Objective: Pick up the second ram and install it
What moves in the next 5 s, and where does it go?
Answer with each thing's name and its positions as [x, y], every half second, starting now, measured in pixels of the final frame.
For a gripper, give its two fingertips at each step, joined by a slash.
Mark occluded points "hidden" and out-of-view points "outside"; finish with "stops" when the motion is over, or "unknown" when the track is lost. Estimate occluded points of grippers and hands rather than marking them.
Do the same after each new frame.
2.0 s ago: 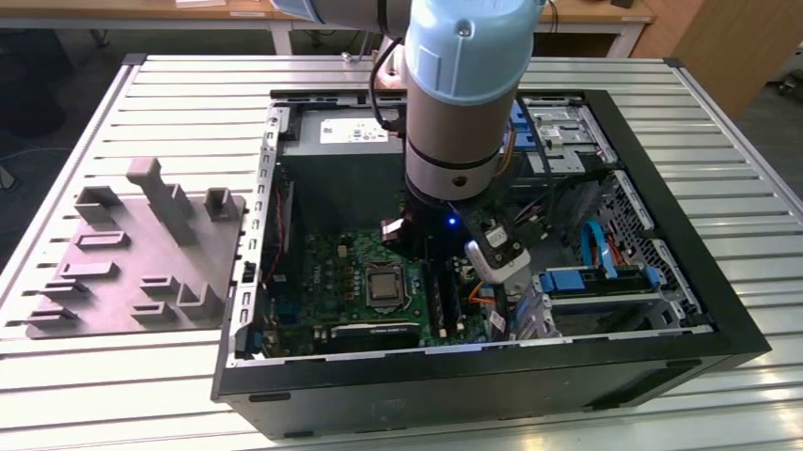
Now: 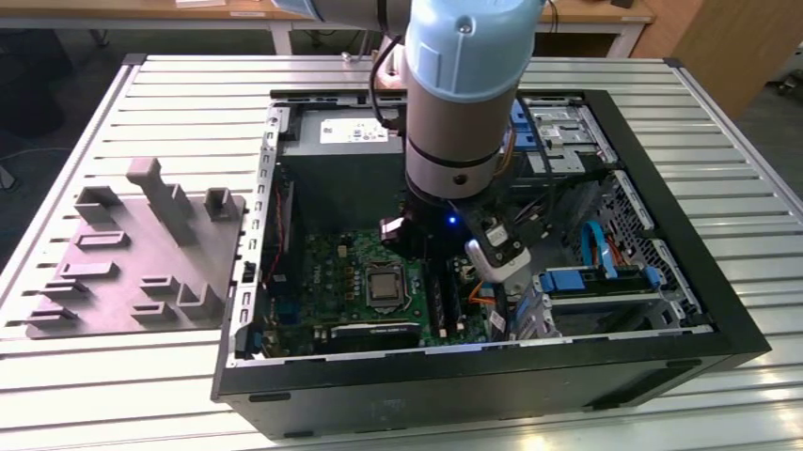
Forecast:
gripper: [443, 275]/[436, 275] [444, 269]/[437, 269] [446, 263]/[438, 264] [446, 263]/[438, 263] [446, 263]/[438, 263] [446, 263]/[438, 263] [442, 263]/[442, 263] [442, 263]/[442, 263] [441, 259]/[441, 259] [440, 252]/[440, 252] [439, 245]/[439, 245]

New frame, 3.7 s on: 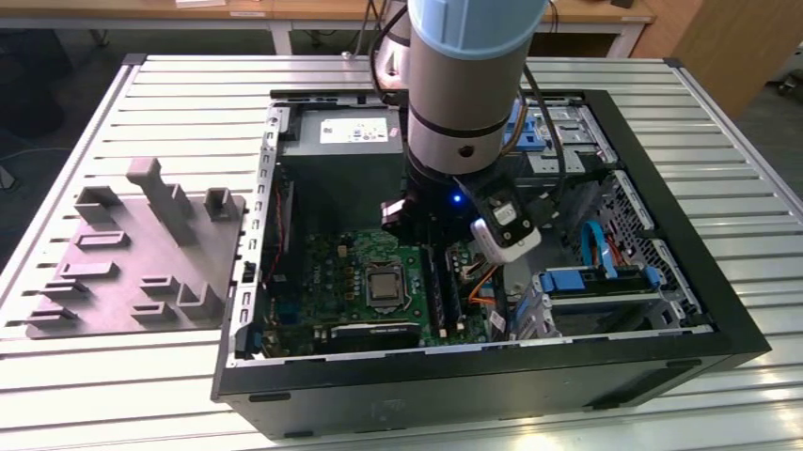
gripper: [442, 263]/[442, 263] [441, 256]/[441, 256] [439, 249]/[439, 249] [438, 243]/[438, 243] [437, 238]/[437, 238] stops

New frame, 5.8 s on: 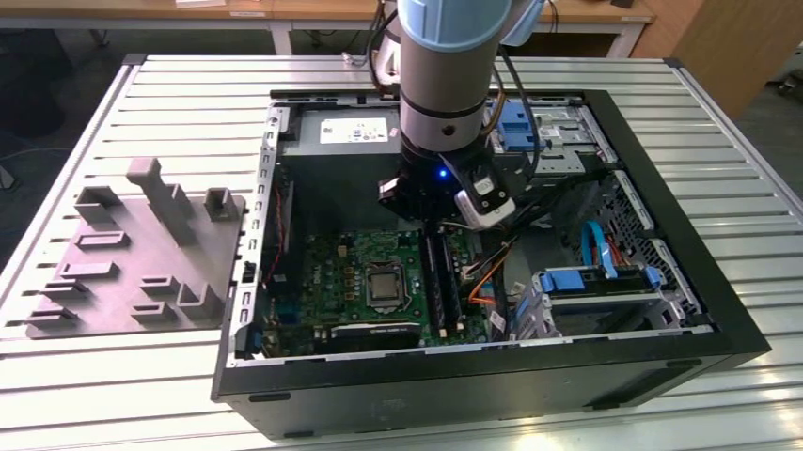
gripper: [433, 237]/[433, 237] [433, 238]/[433, 238] [433, 238]/[433, 238] [434, 232]/[434, 232] [435, 226]/[435, 226] [435, 224]/[435, 225] [436, 231]/[436, 231] [438, 244]/[438, 244] [441, 257]/[441, 258] [443, 270]/[443, 270] [445, 279]/[445, 279]

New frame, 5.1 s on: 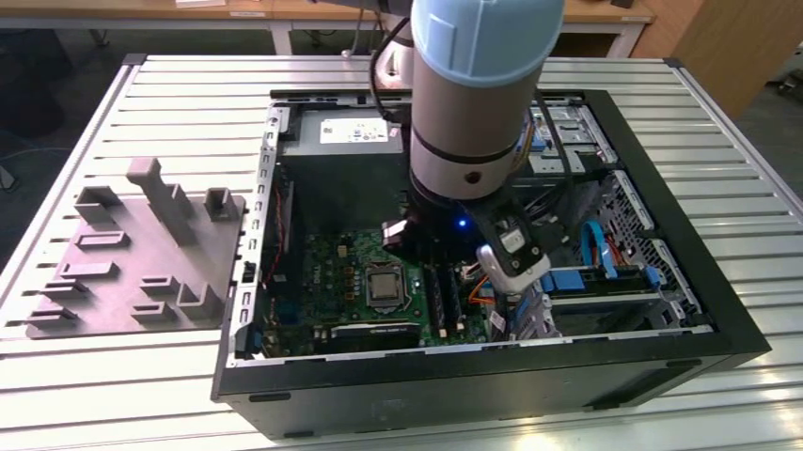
gripper: [445, 281]/[445, 281] [445, 285]/[445, 285] [446, 291]/[445, 291] [444, 296]/[444, 296] [445, 298]/[444, 298] stops

